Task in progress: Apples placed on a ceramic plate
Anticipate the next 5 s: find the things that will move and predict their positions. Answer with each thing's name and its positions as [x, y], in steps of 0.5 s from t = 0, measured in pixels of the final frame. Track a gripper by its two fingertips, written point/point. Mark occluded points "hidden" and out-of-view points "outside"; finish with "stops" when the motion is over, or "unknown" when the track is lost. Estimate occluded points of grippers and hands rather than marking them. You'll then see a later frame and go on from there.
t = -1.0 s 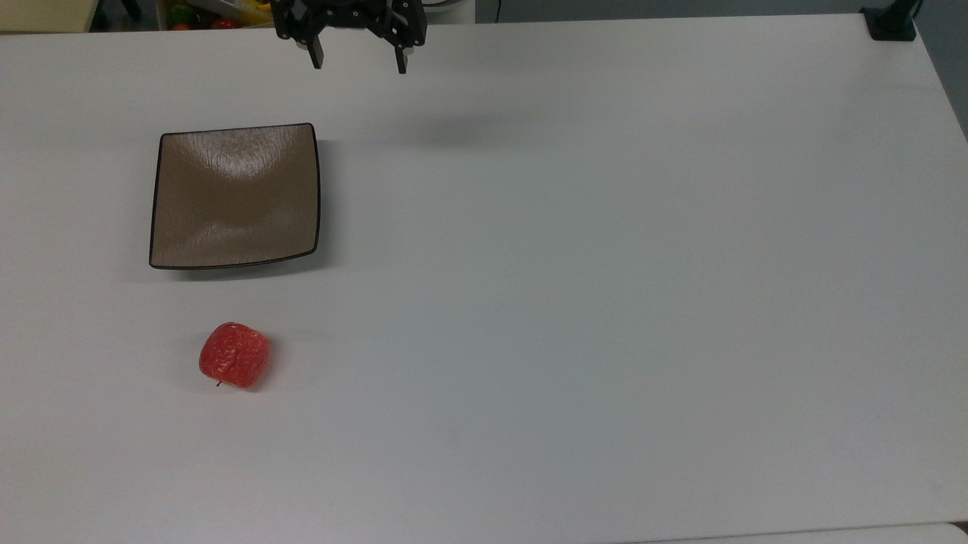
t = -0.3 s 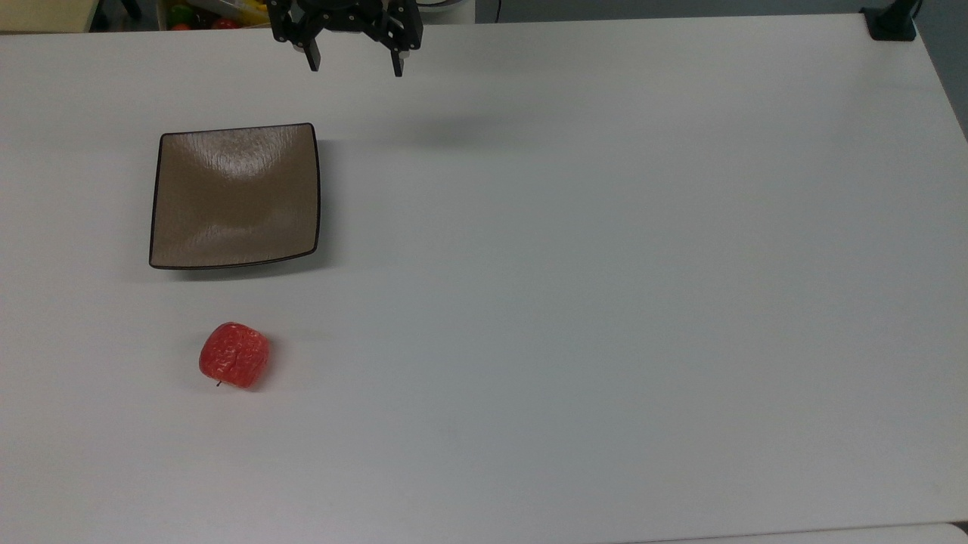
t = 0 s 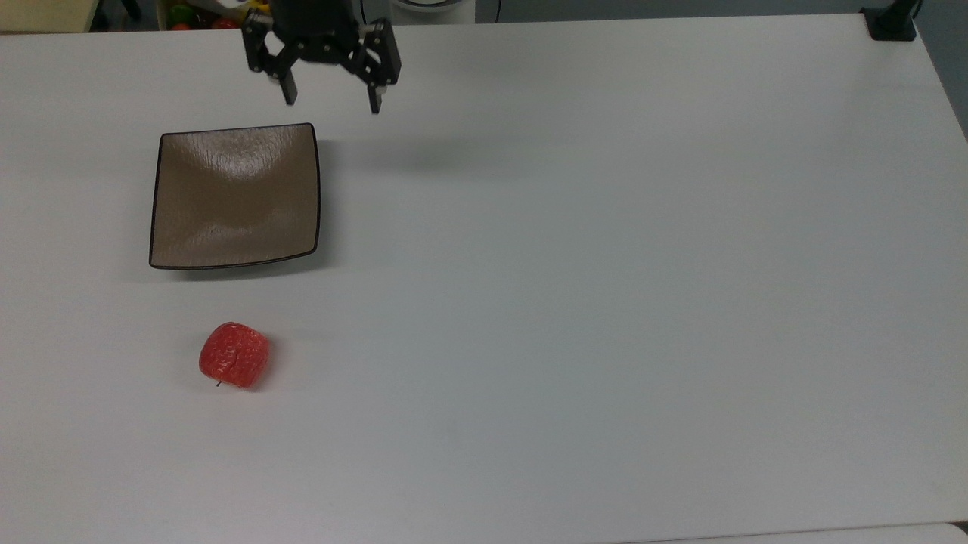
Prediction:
red apple: [234, 355] [234, 355] [234, 355] [234, 355] [234, 355] [221, 356] [187, 337] [198, 266] [223, 187] [234, 203] [225, 177]
gripper: [297, 99]/[374, 106] [249, 205]/[326, 218] [195, 267]/[269, 286] [190, 309]/[263, 330] [188, 330]/[258, 350] [198, 347]/[251, 363] [178, 343]/[231, 360] [162, 265]/[218, 282] [190, 176]/[256, 187] [192, 175]/[264, 187] [224, 101]/[298, 112]

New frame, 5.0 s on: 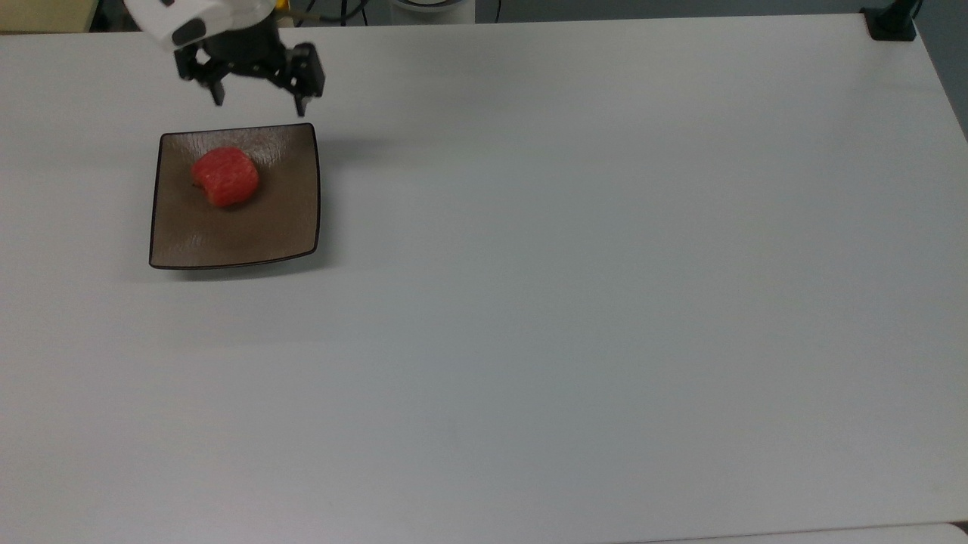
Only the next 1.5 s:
red apple: [225, 177] [233, 199] stops
gripper: [223, 103]/[297, 113] [279, 54]/[356, 61] [348, 71]/[424, 72] [366, 75]/[442, 74]

